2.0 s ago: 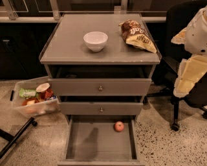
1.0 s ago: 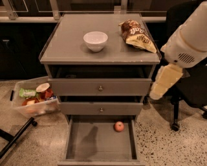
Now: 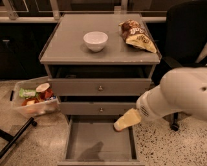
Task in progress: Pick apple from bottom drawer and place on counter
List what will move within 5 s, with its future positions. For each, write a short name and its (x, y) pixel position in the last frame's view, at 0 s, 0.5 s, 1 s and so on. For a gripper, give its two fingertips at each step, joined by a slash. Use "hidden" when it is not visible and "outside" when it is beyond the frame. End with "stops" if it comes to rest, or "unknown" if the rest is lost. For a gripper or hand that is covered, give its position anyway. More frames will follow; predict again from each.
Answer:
robot gripper with yellow fingers: (116, 128)/(140, 96) (115, 128)/(140, 101) (114, 129)/(140, 104) (118, 136)/(139, 115) (118, 138)/(138, 117) (119, 140)/(137, 117) (119, 140)/(138, 117) (121, 142)/(139, 119) (124, 145)/(139, 123) (126, 148)/(139, 126) (125, 149)/(135, 126)

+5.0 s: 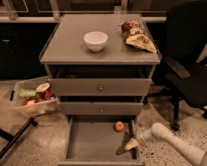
robot gripper with yellow fingers: (125, 149)/(135, 126) (128, 147)/(136, 123) (129, 148)/(136, 123) (125, 147)/(130, 123) (119, 144)/(124, 120) (116, 142)/(122, 119) (114, 140)/(121, 117) (113, 139)/(121, 117) (112, 138)/(121, 117) (112, 136)/(120, 118) (113, 136)/(121, 118)

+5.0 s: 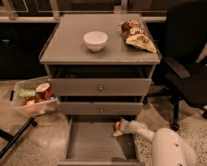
red apple: (119, 126) (120, 126) (121, 126) (122, 126) (124, 126) (124, 129) (124, 135) (127, 128) (129, 122) (131, 113) (132, 105)
robot gripper with yellow fingers: (113, 136)/(121, 118) (114, 131)/(120, 119) (115, 131)/(121, 120) (117, 131)/(122, 120) (119, 130)/(123, 120) (120, 135)/(121, 123) (122, 142)/(118, 128) (125, 137)/(121, 121) (127, 131)/(123, 114) (127, 123)/(124, 105) (128, 115)/(126, 96)

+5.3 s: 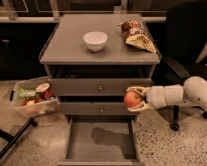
red apple: (133, 99) (128, 82) (123, 73) (105, 60) (83, 48) (61, 40) (53, 44) (53, 44) (55, 44) (57, 45) (59, 47)
robot gripper with yellow fingers: (128, 109)/(126, 90) (121, 92)/(122, 73) (116, 83)/(117, 64) (98, 71)/(99, 50) (76, 59)/(77, 37) (56, 53)/(56, 30) (48, 55)/(48, 34) (48, 54)/(48, 34) (51, 53)/(51, 35) (54, 54)/(54, 36) (55, 56)/(56, 37)

